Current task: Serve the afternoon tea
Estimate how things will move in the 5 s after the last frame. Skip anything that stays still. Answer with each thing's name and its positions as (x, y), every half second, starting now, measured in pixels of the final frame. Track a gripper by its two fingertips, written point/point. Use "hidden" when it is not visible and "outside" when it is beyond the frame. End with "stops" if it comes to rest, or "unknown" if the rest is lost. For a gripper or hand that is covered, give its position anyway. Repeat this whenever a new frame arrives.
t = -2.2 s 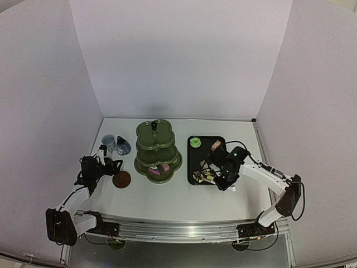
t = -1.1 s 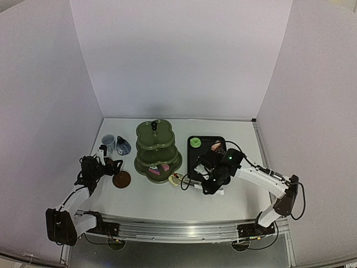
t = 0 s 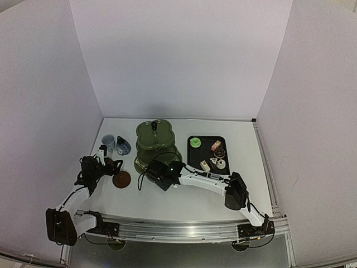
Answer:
metal tongs with white handle: (159, 176) (160, 175) (160, 175) (161, 175) (165, 178) (181, 179) (199, 179) (214, 174) (214, 175) (208, 164) (193, 144)
cream rectangular cake: (205, 166) (205, 166) (205, 166) (205, 166) (205, 166) hidden hidden (205, 166) (205, 166) (197, 152) (179, 129)
right gripper: (158, 178)/(160, 174) (158, 177)/(160, 173) (158, 176)/(160, 173) (158, 178)/(162, 173) (163, 180)/(166, 175) (179, 182)/(183, 176) (196, 181)/(200, 176) (211, 175)/(215, 171) (212, 175)/(215, 172) (207, 165)/(210, 162) (192, 147)/(196, 143)

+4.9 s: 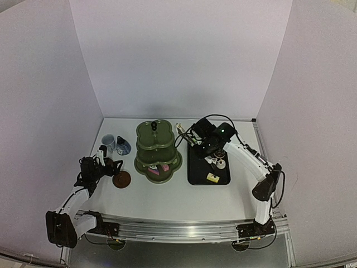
metal tongs with white handle: (194, 143) (188, 147) (184, 150) (184, 150) (190, 154) (198, 152) (209, 143) (207, 146) (205, 147) stops
cream rectangular cake: (180, 128) (172, 132) hidden hidden hidden hidden hidden hidden hidden hidden hidden
right gripper: (193, 146)/(196, 143) (188, 150)/(191, 146) (185, 153)/(187, 150) (183, 154)/(188, 149) (189, 157)/(194, 152) (198, 156)/(203, 151) (207, 147)/(213, 143) (205, 149)/(211, 145) (203, 150)/(210, 146) (203, 152)/(209, 149) (205, 152)/(209, 149)

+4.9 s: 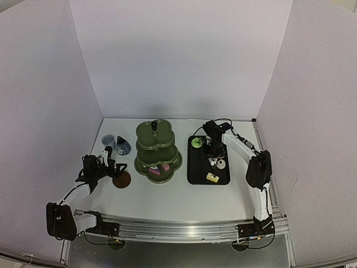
metal tongs with white handle: (205, 150) (207, 147) (196, 159) (189, 162) (185, 162) (187, 160) (198, 155) (208, 153) (215, 156) (223, 159) (224, 160)
green donut: (197, 142) (195, 136) (177, 146) (169, 150) (165, 152) stops
right gripper: (204, 152)/(208, 150) (206, 150)/(210, 147) (198, 163)/(201, 160) (191, 166)/(194, 163) (187, 167)/(190, 163) (188, 165)/(192, 160) (198, 160)/(203, 155) (206, 157)/(212, 153) (213, 158)/(219, 155) (220, 160)/(226, 158) (221, 161)/(227, 159)

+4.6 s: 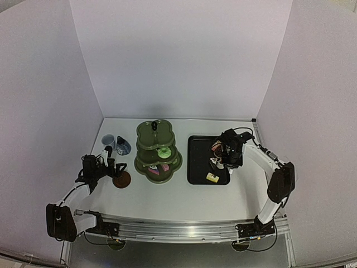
metal tongs with white handle: (224, 159) (224, 160) (224, 161) (226, 156) (221, 151) (202, 171) (178, 176) (167, 168) (166, 166) stops
chocolate sprinkle donut: (219, 152) (219, 152) (219, 151) (219, 147) (210, 138) (180, 160) (154, 168) (146, 159) (148, 154) stops
right gripper: (221, 160)/(228, 158) (221, 161)/(227, 159) (221, 162)/(226, 160) (225, 158)/(229, 156) (220, 153)/(224, 151) (207, 177)/(210, 173) (182, 180)/(185, 176) (169, 172)/(171, 168) (167, 169)/(170, 166) stops

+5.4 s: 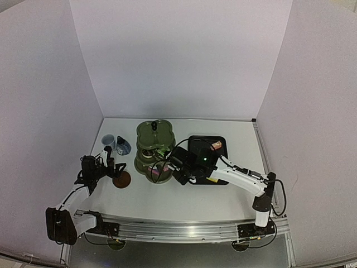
metal tongs with white handle: (175, 167) (189, 170) (205, 172) (219, 175) (219, 175) (219, 174) (219, 174) (216, 164) (211, 150) (207, 144) (203, 155)
white dotted cake wedge: hidden hidden hidden hidden hidden hidden hidden hidden (195, 132) (187, 127) (178, 140)
right gripper: (174, 171)/(178, 166) (188, 173)/(193, 169) (203, 174)/(209, 171) (216, 176)/(223, 174) (216, 176)/(223, 174) (217, 176)/(222, 173) (217, 175)/(222, 173) (215, 166)/(219, 164) (212, 154)/(216, 151) (211, 150)/(215, 147) (213, 163)/(216, 159)

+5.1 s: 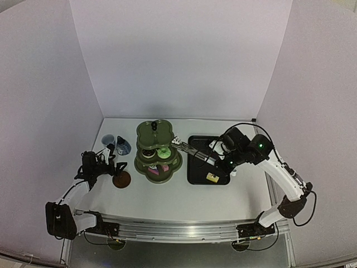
metal tongs with white handle: (202, 157) (184, 170) (163, 171) (162, 170) (164, 168) (163, 166) (161, 163) (163, 164) (168, 167) (161, 164) (155, 161)
white dotted cake wedge: (176, 142) (155, 158) (137, 159) (138, 157) (141, 155) (141, 152) (139, 149) (141, 150) (146, 152) (140, 147) (133, 144)
left gripper: (127, 162)/(126, 165) (127, 163)/(126, 166) (126, 164)/(125, 167) (127, 166)/(127, 168) (130, 168)/(129, 170) (134, 164)/(134, 170) (139, 160)/(139, 171) (143, 161)/(142, 172) (144, 161)/(143, 170) stops
right gripper: (213, 165)/(216, 161) (194, 177)/(197, 172) (170, 176)/(172, 172) (166, 174)/(169, 170) (168, 173)/(171, 169) (168, 171)/(170, 167) (166, 168)/(168, 164) (168, 169)/(170, 165) (173, 172)/(176, 168) (167, 169)/(169, 165) (160, 167)/(163, 163)

